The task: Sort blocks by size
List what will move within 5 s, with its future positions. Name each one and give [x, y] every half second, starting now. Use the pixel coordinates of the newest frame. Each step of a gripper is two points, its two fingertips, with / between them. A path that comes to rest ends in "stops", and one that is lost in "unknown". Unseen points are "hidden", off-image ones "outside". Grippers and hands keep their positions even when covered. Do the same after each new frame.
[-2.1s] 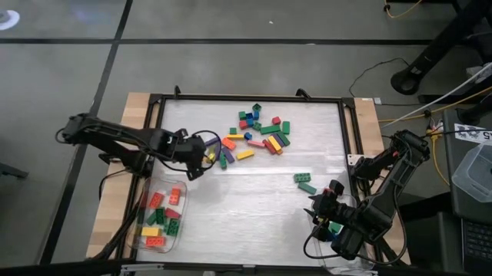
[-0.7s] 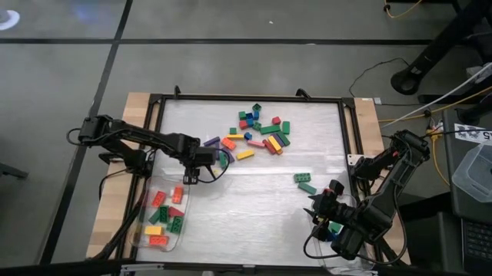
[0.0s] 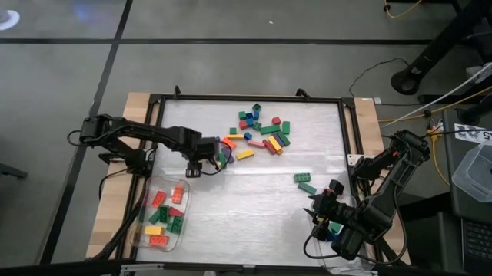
yellow block: hidden hidden [208, 159] hidden hidden [158, 199] [159, 198] hidden hidden hidden hidden
long yellow block: [245, 154] [245, 154] [245, 154] [245, 154] [245, 154] [245, 154] [245, 154] [245, 154] [245, 154] [243, 157] [239, 168]
robot's left gripper: [200, 155]/[200, 164] [198, 157]/[197, 166] [197, 159]/[197, 164] [208, 152]/[208, 158] [176, 182]/[176, 188] [163, 192]/[164, 199] [160, 187]/[162, 196] [164, 189]/[164, 197] [165, 192]/[165, 198] [178, 198]/[177, 203] [210, 188]/[209, 192]
robot's right gripper: [304, 209]/[309, 198] [304, 209]/[309, 198] [304, 209]/[309, 198] [295, 189]/[301, 179] [275, 173]/[279, 162] [260, 173]/[261, 163] [258, 164]/[259, 154] [251, 160]/[249, 151] [251, 158]/[249, 151] [248, 162]/[248, 158] [242, 175]/[240, 171]

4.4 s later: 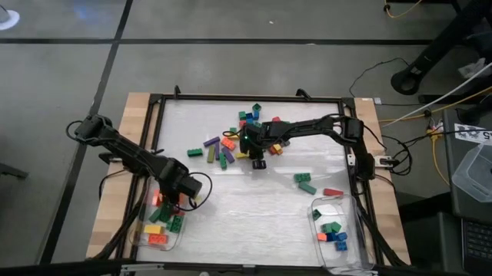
clear plastic container: [159, 213] [165, 211] [172, 209] [174, 208] [174, 208] [174, 208] [174, 208] [174, 208] [170, 207] [164, 200] [164, 200]
yellow block: hidden hidden [181, 191] [181, 191] [181, 191] [181, 191] [181, 191] [181, 191] hidden [172, 183] [172, 183]
long yellow block: [244, 154] [240, 165] [235, 176] [229, 184] [225, 186] [222, 186] [198, 189] [186, 189] hidden [168, 179] [168, 179]
robot's left gripper: [171, 196]/[171, 201] [203, 193]/[202, 197] [215, 185]/[213, 194] [223, 181]/[220, 191] [223, 180]/[221, 187] [219, 184]/[218, 186] [195, 190]/[195, 193] [176, 188]/[177, 196] [166, 198]/[168, 204] [155, 211]/[156, 217] [167, 224]/[167, 229]
robot's right gripper: [250, 159]/[249, 155] [242, 172]/[241, 169] [242, 180]/[240, 176] [233, 190]/[231, 186] [228, 189]/[226, 185] [228, 189]/[225, 183] [230, 177]/[228, 170] [241, 163]/[242, 155] [244, 160]/[245, 152] [255, 146]/[256, 137] [256, 146]/[257, 137]

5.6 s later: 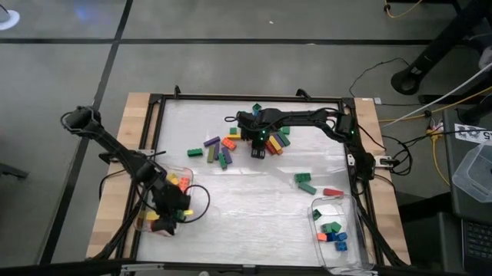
long pinkish red block: hidden [242, 169] [224, 187] [218, 189] [218, 189] [217, 189] [215, 188] [215, 188] [214, 189] [203, 194] [172, 196]
robot's left gripper: [175, 228]/[173, 234] [208, 200]/[207, 206] [217, 179]/[218, 185] [216, 183]/[216, 189] [214, 185]/[214, 191] [211, 185]/[212, 191] [212, 185]/[213, 192] [213, 186]/[213, 191] [213, 188]/[213, 190] [196, 195]/[196, 197] [162, 193]/[162, 195]
robot's right gripper: [256, 150]/[256, 147] [245, 172]/[245, 170] [225, 192]/[225, 189] [219, 192]/[219, 189] [218, 192]/[218, 189] [217, 193]/[217, 190] [214, 192]/[214, 189] [216, 192]/[216, 189] [216, 193]/[215, 187] [232, 188]/[231, 178] [262, 185]/[262, 176]

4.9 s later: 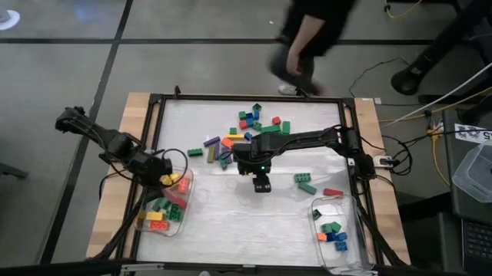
green studded brick: [302, 178] [302, 178] [302, 178] [302, 178] [302, 178] [302, 179] [268, 178] [224, 182] [219, 188] [214, 194] [215, 197]
robot's left gripper: [163, 194]/[163, 195] [162, 201]/[165, 207] [163, 229]/[164, 235] [162, 235]/[161, 241] [164, 234]/[163, 241] [166, 237]/[164, 243] [175, 238]/[171, 244] [206, 206]/[203, 214] [215, 184]/[214, 193] [218, 186]/[215, 196] [217, 191]/[214, 200]
robot's right gripper: [259, 187]/[258, 178] [273, 176]/[273, 166] [290, 170]/[289, 161] [299, 178]/[299, 169] [302, 183]/[302, 174] [298, 182]/[298, 176] [263, 182]/[263, 175] [222, 185]/[220, 177] [217, 195]/[212, 188] [215, 199]/[209, 193] [216, 203]/[209, 196]

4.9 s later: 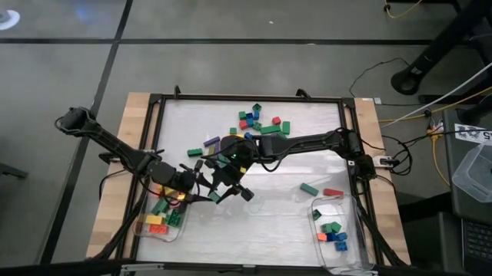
green studded brick: [214, 196] [217, 198] [216, 199] [215, 199] [216, 201] [214, 199] [214, 199] [214, 199] [215, 197] [203, 196] [180, 195]
robot's left gripper: [217, 190]/[214, 200] [217, 191]/[214, 200] [218, 191]/[214, 200] [217, 192]/[213, 202] [216, 195]/[212, 205] [217, 192]/[213, 202] [216, 195]/[214, 199] [216, 195]/[214, 199] [216, 194]/[215, 198] [210, 196]/[209, 200] [173, 195]/[171, 199]
robot's right gripper: [215, 202]/[209, 196] [219, 205]/[211, 199] [218, 205]/[210, 199] [218, 207]/[209, 201] [219, 207]/[210, 202] [217, 206]/[209, 200] [217, 206]/[209, 200] [217, 206]/[209, 200] [214, 210]/[203, 200] [223, 192]/[214, 178] [263, 184]/[260, 171]

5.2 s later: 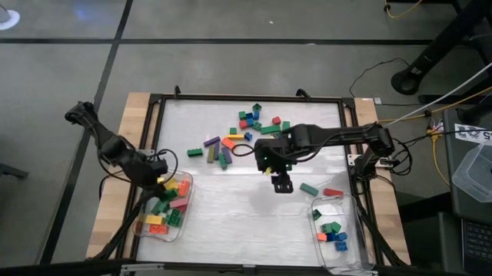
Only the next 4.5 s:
robot's left gripper: [167, 193]/[167, 197] [172, 194]/[172, 202] [185, 196]/[180, 205] [185, 196]/[180, 204] [185, 196]/[180, 205] [186, 196]/[181, 204] [191, 188]/[187, 198] [203, 174]/[203, 184] [216, 176]/[217, 185] [229, 177]/[230, 186]
robot's right gripper: [273, 184]/[272, 171] [278, 174]/[277, 161] [263, 167]/[267, 156] [265, 148]/[272, 140] [265, 152]/[273, 144] [265, 153]/[272, 146] [264, 154]/[266, 152] [235, 163]/[236, 160] [231, 174]/[231, 173] [234, 173]/[235, 171]

